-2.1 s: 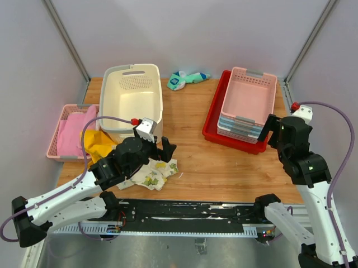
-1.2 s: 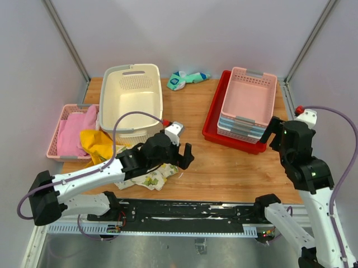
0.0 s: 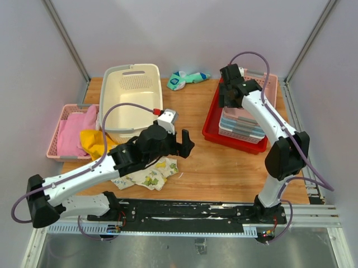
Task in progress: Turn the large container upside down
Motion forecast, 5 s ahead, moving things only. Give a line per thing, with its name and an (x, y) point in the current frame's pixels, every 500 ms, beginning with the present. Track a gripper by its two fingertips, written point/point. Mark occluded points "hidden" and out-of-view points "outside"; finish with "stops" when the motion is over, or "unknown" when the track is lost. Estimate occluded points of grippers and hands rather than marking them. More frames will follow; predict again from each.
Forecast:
empty pink perforated basket: (249, 99) (263, 99) (265, 99) (269, 97) (271, 94) (257, 82) (223, 77) (186, 105) (184, 111) (192, 116) (202, 117)
blue perforated basket: (247, 105) (260, 105) (262, 105) (266, 103) stops
blue perforated basket: (246, 110) (258, 109) (260, 109) (264, 108) stops
white perforated basket: (244, 114) (257, 113) (259, 113) (263, 111) stops
red plastic tray: (239, 112) (252, 113) (254, 112) (259, 110) stops
robot's left gripper: (174, 136)/(193, 142) (203, 125)/(220, 127) (226, 135)/(240, 137) (222, 135)/(236, 139) (201, 135)/(216, 141) (181, 128)/(199, 133) (149, 109)/(168, 107) (146, 111)/(165, 109) (152, 113)/(171, 112) (161, 116)/(180, 117) (168, 118)/(187, 119)
robot's right gripper: (226, 106)/(241, 106) (244, 109)/(264, 111) (244, 109)/(265, 109) (249, 106)/(266, 107) (253, 105)/(253, 105) (261, 88)/(261, 88) (207, 94)/(208, 94) (192, 108)/(192, 108) (188, 114)/(188, 114) (205, 115)/(208, 121) (217, 115)/(220, 122)

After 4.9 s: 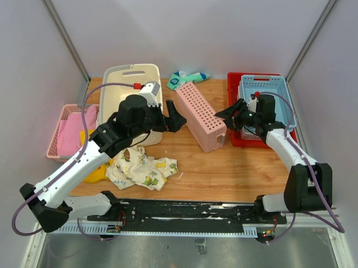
empty pink perforated basket: (201, 117) (208, 114) (207, 116) (201, 121) (201, 120) (201, 111) (201, 99) stops
blue perforated basket: (267, 104) (267, 104) (267, 104) (267, 104) (267, 104) (267, 104) (268, 103) (271, 99) (273, 88) (249, 91) (227, 113)
robot's left gripper: (167, 118)/(185, 119) (188, 128)/(204, 128) (196, 122)/(211, 123) (196, 121)/(211, 123) (202, 137)/(219, 145) (196, 134)/(213, 139) (191, 119)/(208, 120) (190, 122)/(208, 126) (184, 120)/(202, 124) (165, 107)/(185, 109) (155, 103)/(176, 103)
robot's right gripper: (217, 115)/(220, 122) (225, 111)/(227, 116) (227, 110)/(230, 115) (227, 110)/(232, 115) (248, 108)/(260, 112) (254, 114)/(267, 118) (243, 110)/(253, 111) (250, 108)/(251, 108) (261, 94)/(262, 94) (241, 105)/(241, 105) (217, 128)/(217, 128)

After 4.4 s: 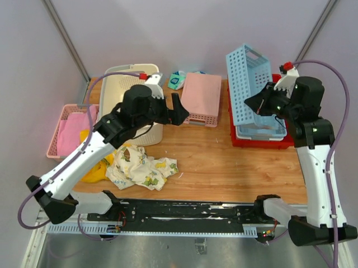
blue perforated basket: (253, 87) (231, 109) (210, 130) (191, 150) (196, 152) (208, 156) stops
robot's left gripper: (169, 110)/(188, 113) (155, 103)/(175, 103) (158, 106)/(179, 107) (162, 107)/(182, 109) (168, 111)/(188, 113) (174, 114)/(192, 118) (195, 137)/(212, 145) (193, 145)/(211, 152) (198, 148)/(215, 155) (200, 147)/(217, 154) (183, 123)/(203, 128)
robot's right gripper: (246, 101)/(246, 101) (218, 127)/(219, 127) (205, 139)/(205, 139) (199, 150)/(199, 150) (220, 147)/(220, 150) (225, 152)/(231, 158) (248, 125)/(260, 128) (240, 114)/(244, 114) (237, 113)/(244, 114) (241, 119)/(250, 120) (228, 155)/(239, 158)

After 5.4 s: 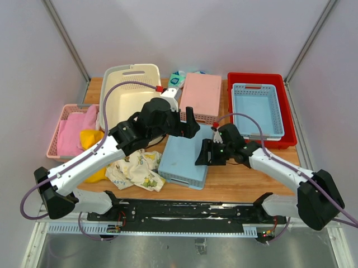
blue perforated basket: (186, 155) (187, 153) (187, 153) (187, 153) (187, 153) (187, 153) (187, 153) (187, 153) (187, 153) (184, 152) (179, 151)
blue perforated basket: (257, 111) (257, 111) (257, 111) (257, 111) (258, 111) (258, 107) (261, 101) (232, 133) (224, 140) (221, 147) (223, 154)
robot's left gripper: (179, 122)/(199, 126) (180, 121)/(200, 126) (185, 124)/(203, 130) (185, 125)/(204, 131) (186, 126)/(204, 132) (191, 125)/(209, 131) (193, 125)/(211, 131) (182, 114)/(200, 119) (180, 114)/(198, 119) (187, 120)/(204, 125) (194, 126)/(209, 131)
robot's right gripper: (196, 163)/(207, 163) (223, 132)/(238, 133) (232, 113)/(242, 113) (236, 111)/(239, 112) (236, 114)/(238, 114) (245, 107)/(245, 107) (255, 101)/(256, 101) (231, 139)/(232, 139) (223, 138)/(223, 138) (229, 145)/(229, 145) (238, 151)/(243, 158)

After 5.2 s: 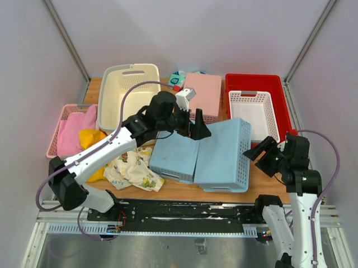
large cream laundry basket: (130, 104) (130, 104) (130, 104) (130, 104) (130, 104) (130, 104) (130, 104) (130, 104) (130, 104) (130, 104) (142, 96)
blue perforated basket: (177, 150) (178, 149) (178, 149) (178, 149) (178, 149) (178, 149) (178, 149) (178, 149) (178, 149) (178, 149) (185, 151)
blue perforated basket: (223, 156) (234, 166) (234, 166) (236, 166) (239, 167) (244, 165) stops
white perforated basket: (253, 117) (253, 116) (253, 116) (256, 114) (259, 111) (263, 107) (266, 108) stops
red plastic tray: (258, 112) (258, 112) (258, 112) (260, 110) (263, 106) (265, 104) stops
robot's left gripper: (196, 127)/(211, 133) (200, 130)/(215, 135) (198, 126)/(214, 132) (195, 124)/(212, 130) (195, 124)/(211, 130) (195, 124)/(211, 130) (195, 124)/(211, 130) (175, 124)/(194, 128) (143, 101)/(163, 98) (159, 103)/(162, 102) (170, 80)/(172, 80)
robot's right gripper: (245, 153)/(256, 163) (261, 130)/(273, 135) (239, 102)/(250, 103) (227, 115)/(238, 114) (236, 113)/(239, 112) (237, 112)/(244, 108) (243, 102)/(256, 97) (239, 110)/(254, 108) (235, 121)/(250, 121) stops

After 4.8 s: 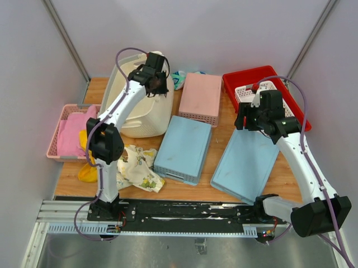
large cream laundry basket: (138, 97) (148, 96) (159, 95) (157, 101) (157, 101) (157, 101) (153, 101) (149, 101) (155, 95) (157, 91) (158, 92)
blue perforated basket: (183, 150) (188, 152) (193, 155) stops
robot's left gripper: (163, 91)/(165, 91) (168, 70)/(169, 69) (157, 79)/(157, 78) (145, 90)/(148, 80) (126, 83)/(138, 75) (123, 109)/(136, 103) (128, 105)/(134, 103) (120, 104)/(132, 99) (110, 99)/(125, 92) (109, 107)/(125, 100) (112, 107)/(127, 99)
robot's right gripper: (236, 123)/(250, 123) (235, 123)/(249, 123) (233, 125)/(246, 125) (229, 125)/(242, 125) (192, 110)/(201, 113) (175, 94)/(182, 99) (169, 92)/(175, 97) (156, 86)/(163, 91) (139, 74)/(146, 77) (129, 81)/(135, 84) (130, 82)/(136, 84)

